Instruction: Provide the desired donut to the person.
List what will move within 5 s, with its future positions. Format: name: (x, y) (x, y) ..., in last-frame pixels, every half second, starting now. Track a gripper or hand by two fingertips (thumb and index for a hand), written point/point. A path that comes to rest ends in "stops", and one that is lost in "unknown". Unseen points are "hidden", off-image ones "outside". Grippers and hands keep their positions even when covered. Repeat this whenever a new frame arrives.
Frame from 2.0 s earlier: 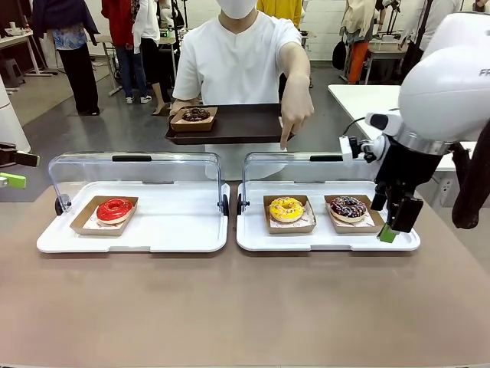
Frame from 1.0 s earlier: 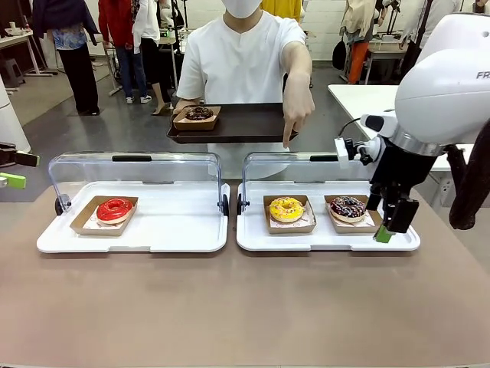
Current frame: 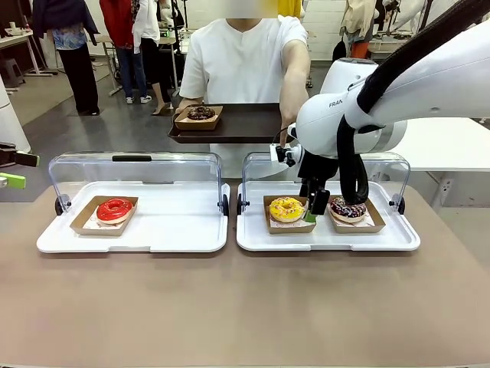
hand on the right: (283, 127)/(283, 147) (279, 127)/(280, 147) (278, 126)/(278, 146) (278, 125)/(279, 145) (279, 126)/(280, 146) (280, 127)/(281, 146) (290, 119)/(294, 135) (297, 117)/(299, 132) (293, 112)/(298, 129) stops
robot's right gripper: (303, 198)/(308, 221) (303, 198)/(307, 221) (304, 201)/(309, 224) (306, 216)/(311, 238) (308, 217)/(313, 239) (310, 217)/(314, 239) (307, 217)/(311, 239) (305, 220)/(309, 241) (303, 232)/(304, 237) stops

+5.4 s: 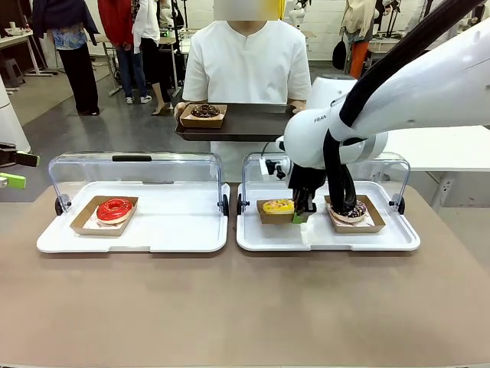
yellow sprinkled donut in paper box: (282, 211) (278, 211) (281, 220) (283, 189) (282, 176) (283, 176) (283, 176) (283, 176) (277, 165) (265, 139) (257, 123)
dark serving tray: (240, 123) (239, 123) (239, 123) (237, 123) (233, 123) (231, 133) (231, 140) stops
chocolate sprinkled donut in paper box: (204, 116) (203, 116) (203, 116) (202, 116) (197, 116) (188, 124) (185, 131) (185, 134) (186, 133) stops
hand on the left: (186, 105)/(181, 119) (184, 104)/(180, 119) (183, 104)/(178, 119) (182, 104)/(177, 119) (177, 104)/(171, 120) (167, 111)/(159, 128) (161, 117)/(153, 134) stops
hand on the right: (292, 111)/(299, 127) outside outside outside outside outside outside outside outside outside (299, 120)/(305, 143)
robot's right gripper: (296, 223)/(297, 223) (294, 220)/(294, 220) (300, 236)/(300, 237) (301, 201)/(301, 202) (301, 186)/(302, 186) (302, 187)/(302, 188) (302, 187)/(302, 188) (302, 187)/(302, 188) (294, 172)/(294, 173) (272, 131)/(272, 132) (276, 131)/(276, 131)

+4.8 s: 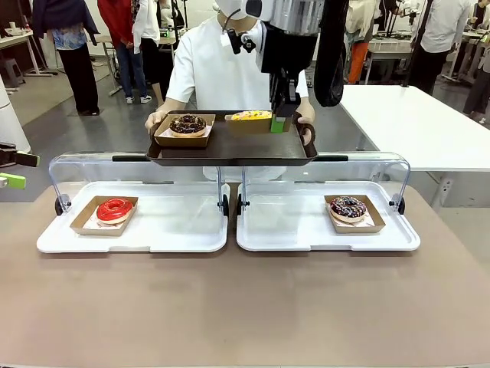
yellow sprinkled donut in paper box: (257, 123) (260, 123) (262, 122) (264, 122) (269, 123) (268, 126) stops
robot's right gripper: (273, 131)/(274, 131) (281, 131)/(281, 131) (279, 131)/(279, 132) (282, 131)/(282, 132) (283, 131)/(283, 132) (283, 135)/(283, 136) (279, 128)/(281, 141) (278, 128)/(282, 142) (280, 127)/(284, 142) (294, 121)/(302, 137) (352, 114)/(367, 135)

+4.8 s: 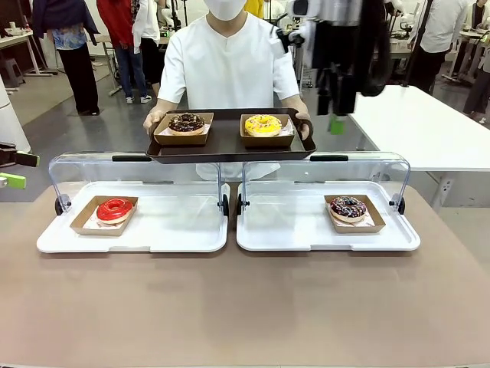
yellow sprinkled donut in paper box: (266, 130) (269, 123) (287, 113) (319, 103) (349, 96) (358, 99) (370, 104) (388, 111) (405, 120) (409, 122) (409, 123)
dark serving tray: (230, 136) (237, 129) (256, 119) (296, 111) (335, 106) (353, 108) (374, 112) (398, 121) (415, 130) (419, 133) (420, 133)
chocolate sprinkled donut in paper box: (185, 128) (190, 121) (215, 113) (266, 110) (319, 109) (351, 112) (384, 119) (407, 128) (423, 137) (427, 140) (427, 140)
hand on the left: (160, 113)/(152, 131) (167, 109)/(159, 127) (189, 107)/(189, 125) (245, 108)/(251, 121) (305, 111)/(316, 118) (348, 116)/(356, 121) (386, 123)/(395, 128) (411, 131)/(420, 139) (426, 136)/(435, 145) (429, 137)/(439, 147) (429, 136)/(439, 147)
hand on the right: (297, 116)/(304, 138) (297, 111)/(305, 132) (307, 102)/(318, 118) (310, 94)/(321, 104) (315, 88)/(325, 93) (330, 88)/(339, 92) (345, 92)/(354, 95) (365, 100)/(373, 103) (380, 107)/(389, 110) (384, 109)/(393, 113) (384, 110)/(394, 113)
robot's right gripper: (325, 116)/(337, 134) (384, 117)/(401, 141) (385, 131)/(399, 154) (386, 129)/(401, 153) (386, 129)/(401, 153) (386, 129)/(401, 153) (395, 122)/(410, 145) (444, 115)/(454, 138) (453, 153)/(466, 175) (455, 164)/(470, 187) (455, 162)/(468, 185)

